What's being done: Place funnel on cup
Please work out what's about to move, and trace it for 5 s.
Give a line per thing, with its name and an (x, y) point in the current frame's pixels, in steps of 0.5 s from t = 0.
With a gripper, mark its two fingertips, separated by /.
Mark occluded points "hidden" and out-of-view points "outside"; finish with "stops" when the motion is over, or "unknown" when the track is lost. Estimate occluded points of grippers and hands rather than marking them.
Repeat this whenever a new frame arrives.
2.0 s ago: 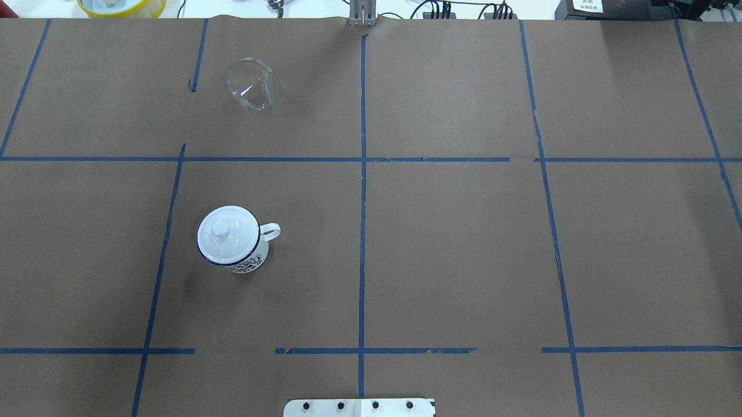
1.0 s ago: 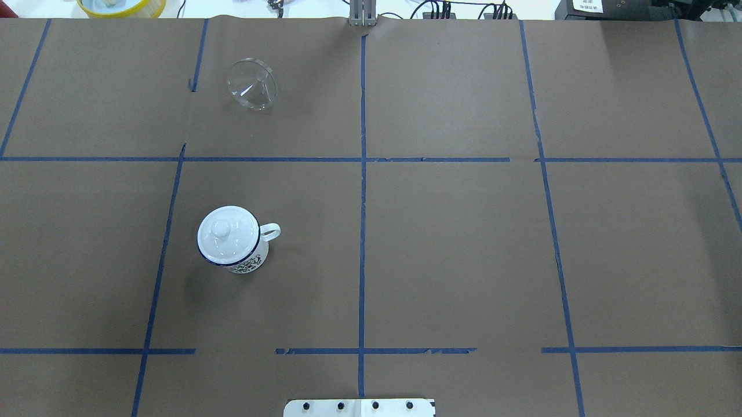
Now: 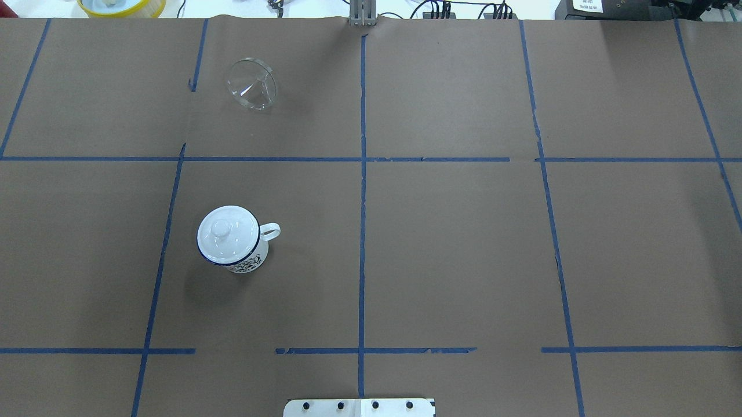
white round lid with knob: (227, 234) (227, 234) (227, 234) (227, 234) (227, 234) (227, 234) (227, 234) (204, 244) (169, 255) (135, 267) (149, 291)
robot's left gripper: outside (58, 137)/(105, 147) (161, 199)/(211, 198) (199, 213)/(244, 210) (204, 224)/(246, 222) (209, 226)/(243, 224) (215, 228)/(236, 227) (210, 226)/(230, 225) (145, 227)/(167, 229) (102, 256)/(121, 260) (135, 287)/(152, 289)

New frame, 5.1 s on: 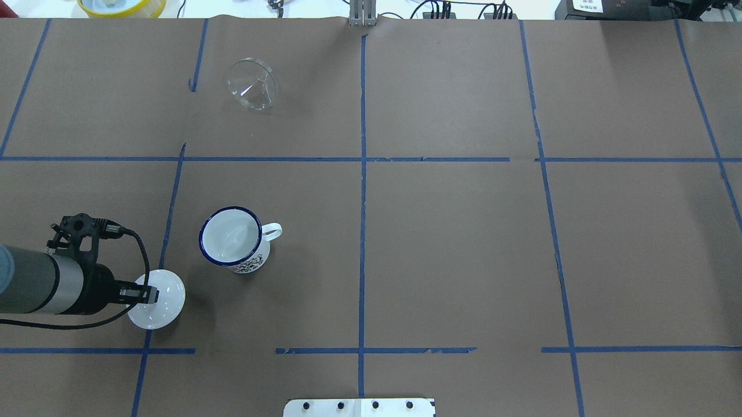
white round lid with knob: (155, 299) (162, 303) (170, 307) stops
clear glass funnel: (252, 85) (252, 85) (252, 85) (252, 85) (252, 85) (252, 85) (252, 85) (252, 85) (252, 85) (249, 83) (250, 63)
robot's left gripper: (139, 293)/(156, 295) (146, 302)/(163, 303) (155, 303)/(172, 304) (146, 298)/(179, 300) (115, 235)/(161, 229) (171, 163)/(210, 140) (237, 112)/(266, 82) (245, 88)/(266, 57) (250, 80)/(268, 51) (257, 62)/(260, 58) (265, 32)/(266, 30)

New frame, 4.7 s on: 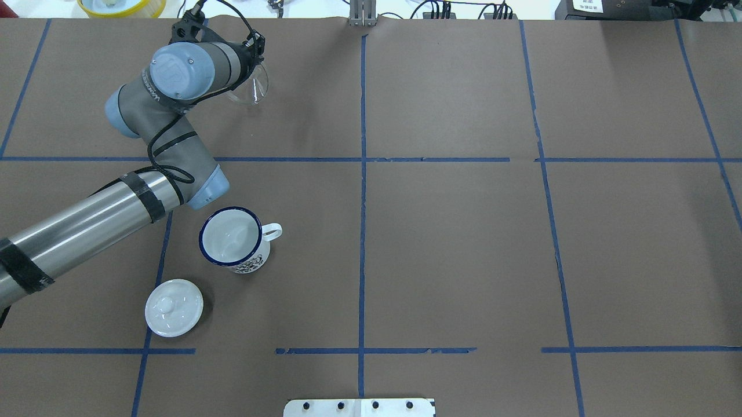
clear glass funnel: (246, 81) (247, 59) (215, 99) (205, 178) (213, 204) (224, 221) (227, 231) stops
robot's left gripper: (259, 57)/(259, 55) (272, 14)/(273, 13) (247, 53)/(249, 52) (242, 173)/(245, 173) (249, 201)/(251, 200) (257, 220)/(260, 220) (259, 228)/(261, 228) (252, 228)/(269, 227) (204, 201)/(248, 208) (65, 139)/(111, 159) outside

